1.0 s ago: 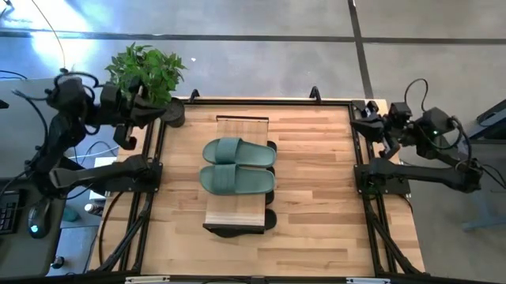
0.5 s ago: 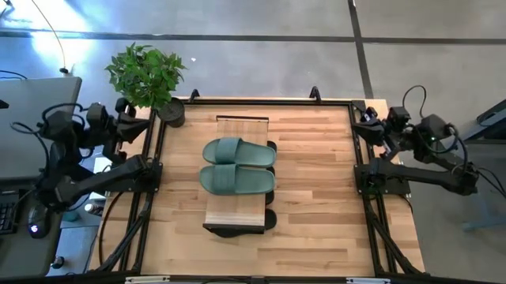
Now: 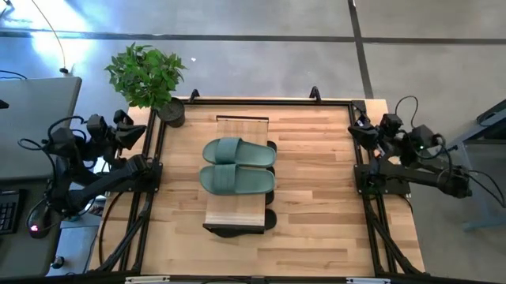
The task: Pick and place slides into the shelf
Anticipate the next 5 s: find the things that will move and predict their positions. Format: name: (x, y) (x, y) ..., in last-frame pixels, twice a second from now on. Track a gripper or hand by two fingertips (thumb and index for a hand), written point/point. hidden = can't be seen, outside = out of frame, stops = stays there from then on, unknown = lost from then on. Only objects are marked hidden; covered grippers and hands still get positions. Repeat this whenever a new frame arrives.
robot's left gripper: (146, 127)/(146, 127) (160, 129)/(160, 129) (172, 133)/(172, 133) (185, 132)/(185, 132) (192, 136)/(192, 136) stops
robot's right gripper: (348, 128)/(348, 128) (348, 132)/(348, 132) (342, 134)/(342, 134) (336, 135)/(336, 135) (328, 141)/(328, 141) (323, 148)/(323, 148) (327, 141)/(327, 141) stops

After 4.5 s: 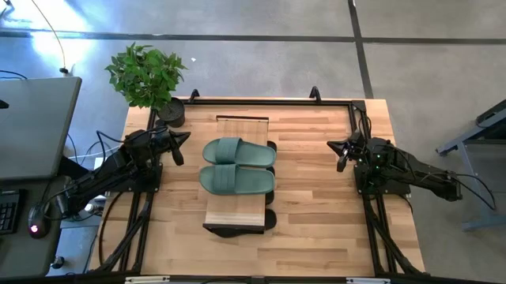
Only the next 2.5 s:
human hand: outside outside (23, 230)/(35, 234) (35, 204)/(45, 203) stops

